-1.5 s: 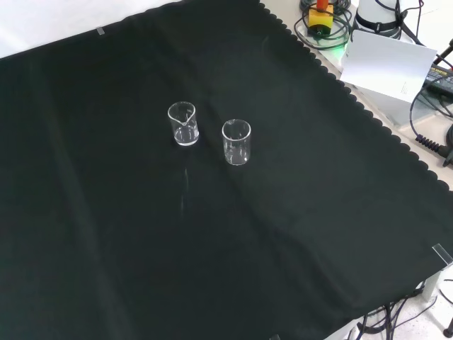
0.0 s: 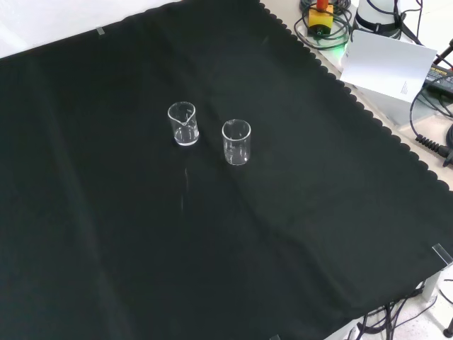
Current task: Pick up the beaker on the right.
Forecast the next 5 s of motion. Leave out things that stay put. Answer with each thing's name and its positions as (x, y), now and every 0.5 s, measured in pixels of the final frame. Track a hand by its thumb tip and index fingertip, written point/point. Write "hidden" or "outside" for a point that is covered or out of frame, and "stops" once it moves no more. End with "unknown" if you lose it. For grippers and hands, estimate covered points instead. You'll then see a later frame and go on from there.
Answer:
robot hand: outside outside (203, 49)/(153, 40) (199, 59)/(149, 52) (193, 77)/(142, 72) (198, 93)/(147, 95) (202, 102)/(152, 108) (202, 110)/(152, 118) (202, 116)/(153, 125) (201, 121)/(156, 130) (201, 124)/(160, 132)

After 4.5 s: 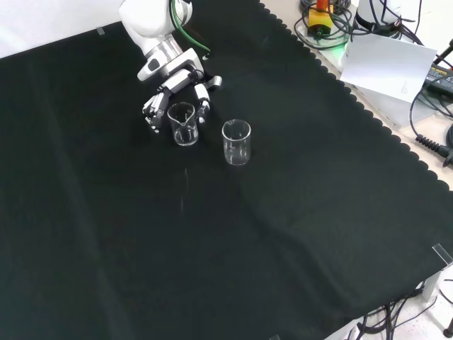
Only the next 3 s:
clear glass beaker: (184, 124) (184, 125) (185, 125) (185, 126) (186, 125) (188, 116) (188, 98)
robot hand: (201, 121)/(156, 130) (201, 124)/(160, 132) (202, 127)/(163, 135) (202, 130)/(168, 136) (203, 132)/(178, 131) (204, 126)/(180, 122) (206, 110)/(177, 105)

